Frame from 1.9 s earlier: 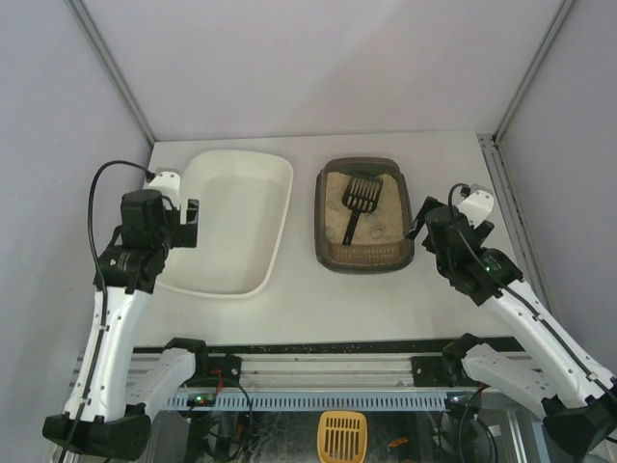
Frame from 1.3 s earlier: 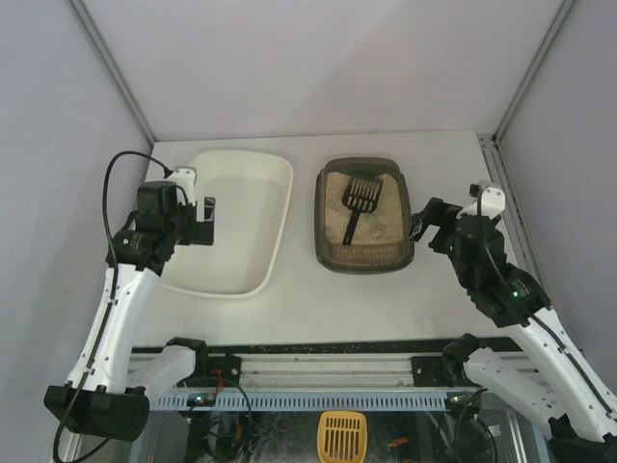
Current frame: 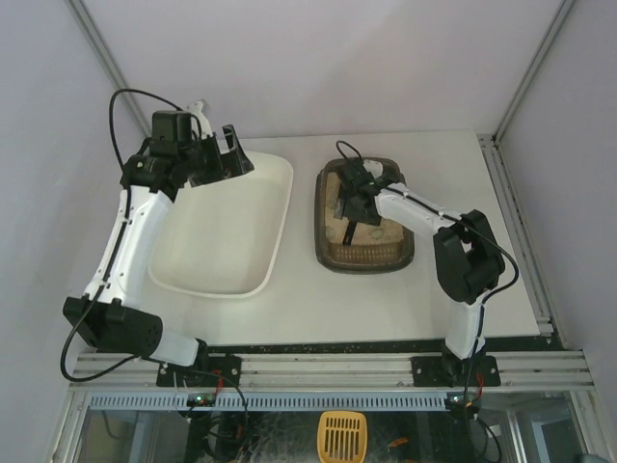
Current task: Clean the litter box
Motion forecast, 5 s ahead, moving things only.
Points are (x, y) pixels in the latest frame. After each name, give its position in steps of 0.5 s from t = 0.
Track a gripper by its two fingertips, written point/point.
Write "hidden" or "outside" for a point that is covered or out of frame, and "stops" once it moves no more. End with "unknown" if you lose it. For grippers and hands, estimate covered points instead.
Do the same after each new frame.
black slotted litter scoop: (360, 201) (361, 199) (362, 197) (356, 182) (343, 189) (337, 196) (329, 200) (329, 199) (334, 198) (334, 195) (335, 191)
robot's left gripper: (221, 174)/(252, 166) (218, 176)/(250, 170) (235, 178)/(265, 177) (274, 168)/(298, 170) (312, 170)/(325, 171) (309, 171)/(325, 173) (319, 173)/(332, 175) (325, 185)/(325, 185) (325, 183)/(325, 183) stops
robot's right gripper: (344, 218)/(367, 222) (349, 224)/(364, 227) (357, 224)/(361, 225) (354, 210)/(360, 210) (344, 222)/(350, 221) (339, 227)/(344, 227) (331, 230)/(337, 229) (334, 230)/(339, 230) (337, 224)/(364, 226) (337, 229)/(344, 230) (332, 229)/(337, 230)

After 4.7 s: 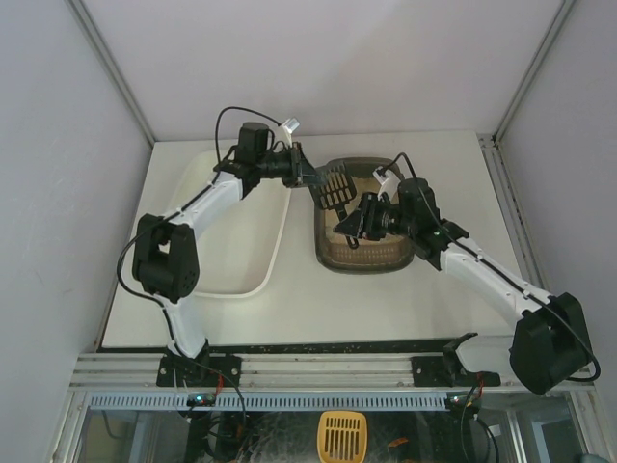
black slotted litter scoop: (335, 194) (335, 188) (355, 195) (371, 203) (362, 205) (355, 206) (345, 205) (354, 207) (362, 204) (365, 199) (371, 195)
round sandy litter clump: hidden hidden hidden (335, 205) (335, 205) (335, 205) (334, 205) (340, 205) (347, 200) (351, 195) (359, 195)
robot's left gripper: (326, 182)/(327, 182) (325, 177)/(326, 177) (296, 179)/(318, 174) (296, 186)/(317, 165) (301, 191)/(321, 169) (305, 202)/(326, 181) (295, 208)/(314, 186) (273, 194)/(299, 179) (213, 180)/(250, 178) (177, 200)/(215, 202) (180, 201)/(217, 203)
robot's right gripper: (334, 230)/(340, 231) (333, 229)/(335, 229) (363, 238)/(365, 238) (368, 239)/(370, 240) (362, 237)/(365, 238) (352, 239)/(354, 239) (334, 235)/(336, 236) (353, 236)/(354, 238) (357, 248)/(358, 249) (355, 230)/(356, 231) (345, 232)/(345, 233)

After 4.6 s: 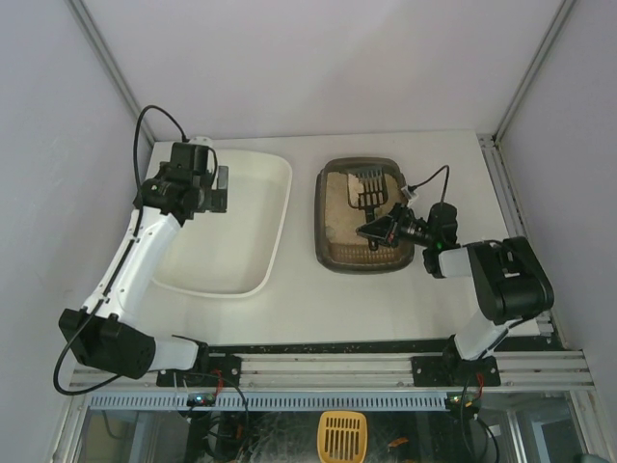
black slotted litter scoop: (368, 197) (372, 195) (372, 198) (369, 201) (366, 191) (367, 187) (368, 193) (368, 195) (370, 191) (375, 188) (385, 189)
round sandy litter clump: (355, 193) (360, 195) (360, 201) (357, 204) (354, 195) (354, 192) (356, 198) (354, 199) (357, 196) (363, 195) (372, 195)
robot's left gripper: (178, 200)/(215, 202) (181, 203)/(218, 205) (185, 204)/(221, 206) (186, 205)/(222, 207) (188, 205)/(224, 208) (186, 208)/(223, 215) (202, 214)/(236, 226) (211, 221)/(242, 234) (209, 221)/(241, 234) stops
robot's right gripper: (355, 230)/(356, 231) (353, 230)/(354, 231) (356, 234)/(356, 235) (360, 228)/(360, 229) (360, 221)/(360, 222) (356, 218)/(356, 219) (358, 224)/(359, 226) (358, 224)/(359, 225) (366, 222)/(367, 222) (374, 232)/(375, 233) (374, 221)/(375, 222)

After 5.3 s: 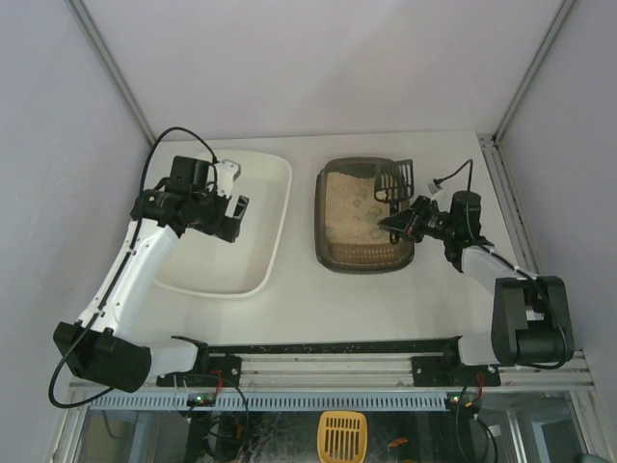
black slotted litter scoop: (393, 189) (379, 191) (327, 199) (270, 217) (243, 250) (283, 230) (336, 200) (382, 197) (373, 186) (369, 197) (366, 199)
round sandy litter clump: (381, 195) (366, 198) (318, 209) (269, 226) hidden hidden (248, 287) stops
robot's left gripper: (205, 219)/(237, 232) (188, 221)/(221, 226) (174, 214)/(201, 208) (161, 220)/(189, 211) (150, 219)/(182, 213) (149, 219)/(181, 213) (214, 189)/(245, 196) (276, 185)/(301, 169) (287, 192)/(312, 174) (232, 189)/(257, 173) (221, 198)/(247, 183)
robot's right gripper: (378, 223)/(379, 224) (369, 226)/(370, 227) (329, 238)/(331, 238) (286, 255)/(288, 254) (274, 272)/(276, 270) (281, 265)/(283, 262) (331, 220)/(334, 219) (380, 238)/(384, 238) (376, 221)/(379, 221) (369, 229)/(372, 229) (354, 236)/(357, 236)

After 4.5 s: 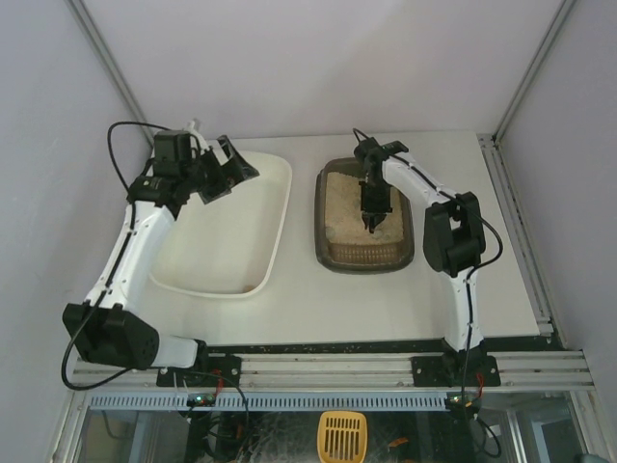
black slotted litter scoop: (369, 197) (366, 199) (362, 201) (359, 203) (362, 208) (369, 205) (374, 202) (372, 204) (369, 206) (368, 206) (374, 205)
irregular sandy litter clump: (362, 193) (356, 194) (351, 195) (346, 196) (350, 197) (358, 192) (365, 189) (364, 193) (363, 197) stops
robot's left gripper: (233, 189)/(258, 173) (221, 198)/(247, 183) (221, 200)/(247, 186) (207, 192)/(237, 185) (183, 191)/(219, 197) (195, 220)/(227, 230) (196, 223)/(227, 235) (201, 226)/(231, 238) (205, 228)/(233, 240) (210, 232)/(237, 243) (211, 233)/(238, 244)
robot's right gripper: (369, 229)/(372, 229) (354, 236)/(357, 236) (352, 237)/(354, 238) (346, 236)/(348, 237) (353, 237)/(354, 238) (353, 242)/(354, 244) (356, 241)/(356, 242) (354, 236)/(354, 238) (352, 239)/(352, 240) (358, 233)/(358, 235) (359, 237)/(359, 238)

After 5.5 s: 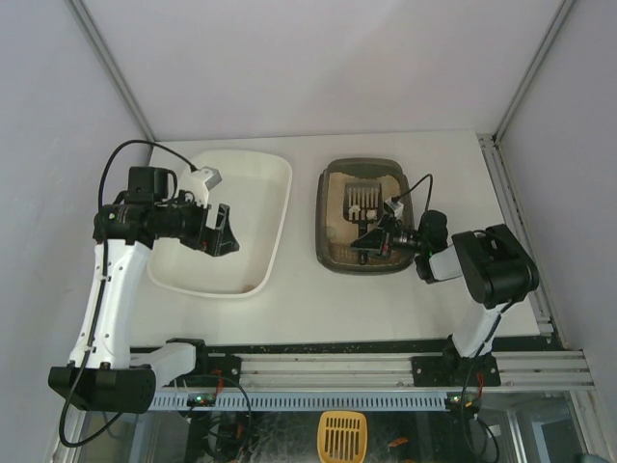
black slotted litter scoop: (362, 210) (360, 205) (301, 208) (251, 212) (245, 221) (243, 228) (285, 218) (380, 198) stops
irregular sandy litter clump: (354, 209) (347, 198) (291, 204) (244, 208) hidden hidden (235, 256) stops
small sandy litter clump: (371, 214) (355, 210) (296, 216) (247, 221) hidden hidden (259, 273) stops
robot's left gripper: (212, 235)/(238, 246) (210, 234)/(237, 245) (177, 223)/(210, 226) (131, 209)/(167, 202) (129, 200)/(166, 194) (140, 192)/(174, 191) (184, 179)/(214, 183) (263, 178)/(290, 168) (289, 186)/(309, 161) (291, 194)/(310, 169) (266, 184)/(290, 165)
robot's right gripper: (350, 244)/(350, 245) (345, 242)/(345, 243) (287, 256)/(288, 256) (258, 258)/(260, 256) (284, 264)/(286, 262) (282, 257)/(284, 255) (328, 236)/(331, 234) (385, 234)/(389, 234) (381, 238)/(384, 239) (383, 239)/(386, 240) (377, 238)/(379, 239)

